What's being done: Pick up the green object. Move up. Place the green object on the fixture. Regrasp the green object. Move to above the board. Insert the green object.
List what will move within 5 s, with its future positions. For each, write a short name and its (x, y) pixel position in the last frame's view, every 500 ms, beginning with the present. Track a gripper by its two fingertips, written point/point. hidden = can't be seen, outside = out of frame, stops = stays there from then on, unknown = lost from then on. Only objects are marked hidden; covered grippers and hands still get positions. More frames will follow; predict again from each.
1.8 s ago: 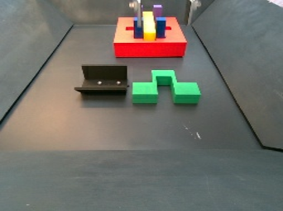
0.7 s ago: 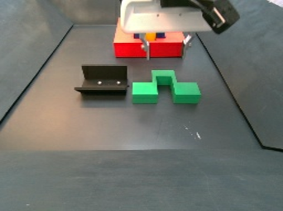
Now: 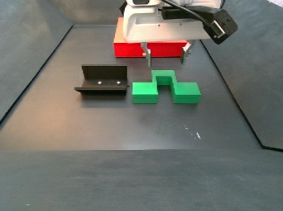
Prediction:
green arch-shaped block: (166, 88) (166, 88) (166, 88) (166, 88) (166, 87) (165, 87) (164, 86) (164, 78) (160, 68) (144, 64) (127, 55)
gripper: (149, 64)/(180, 63) (147, 71)/(177, 70) (147, 80)/(176, 79) (147, 81)/(176, 79) (156, 79)/(168, 79) (154, 79)/(167, 78) (154, 77)/(167, 77) (151, 75)/(164, 75) (153, 61)/(166, 61) (135, 54)/(150, 55) (120, 42)/(136, 43)

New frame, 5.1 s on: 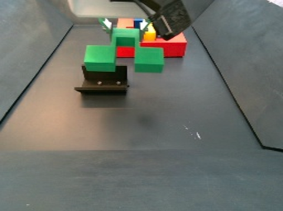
green arch-shaped block: (124, 52) (117, 52) (97, 52) (88, 52) (96, 64) (101, 72) (105, 72) stops
gripper: (118, 39)/(133, 40) (108, 35)/(123, 34) (93, 30)/(109, 31) (83, 29)/(98, 32) (96, 44)/(110, 46) (93, 52)/(107, 53) (90, 54)/(121, 56) (81, 31)/(118, 33) (84, 5)/(121, 9) outside/(116, 3) outside

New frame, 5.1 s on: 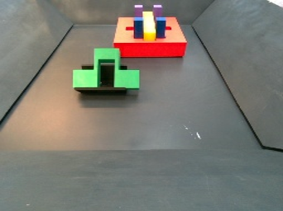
gripper: outside outside outside outside (74, 23)/(107, 22) (82, 37)/(115, 37) (87, 39)/(119, 39) (94, 44)/(126, 43) (89, 44)/(120, 43) (89, 48)/(121, 47) (87, 52)/(118, 52)

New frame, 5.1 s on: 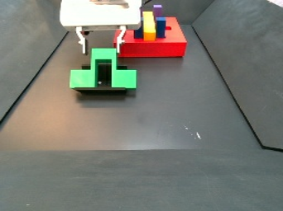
green arch-shaped block: (103, 71) (103, 71) (103, 71) (103, 71) (103, 71) (106, 69) (106, 68) (107, 69) (103, 46) (94, 1) hidden
gripper: (86, 53)/(117, 53) (85, 57)/(116, 56) (86, 59)/(117, 58) (87, 61)/(119, 59) (90, 62)/(121, 60) (99, 61)/(113, 60) (99, 60)/(113, 59) (98, 60)/(112, 60) (95, 39)/(110, 38) outside outside

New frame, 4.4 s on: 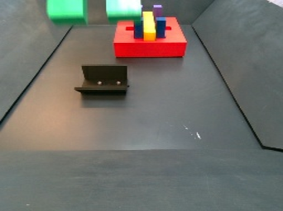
green arch-shaped block: (94, 1) hidden hidden hidden hidden hidden (141, 0) (142, 0) (144, 2) (147, 7) (154, 9)

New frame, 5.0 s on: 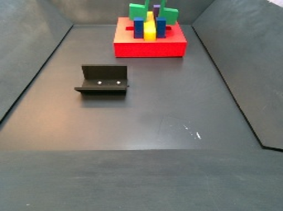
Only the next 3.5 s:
green arch-shaped block: (154, 9) (153, 11) (152, 14) (150, 14) (150, 15) (150, 18) (149, 23) (149, 26)
gripper: outside outside/(155, 0) (145, 3)/(156, 5) (144, 2)/(155, 4) (144, 3)/(155, 5) (144, 8)/(155, 9) (143, 12)/(154, 13) (142, 20)/(152, 21)

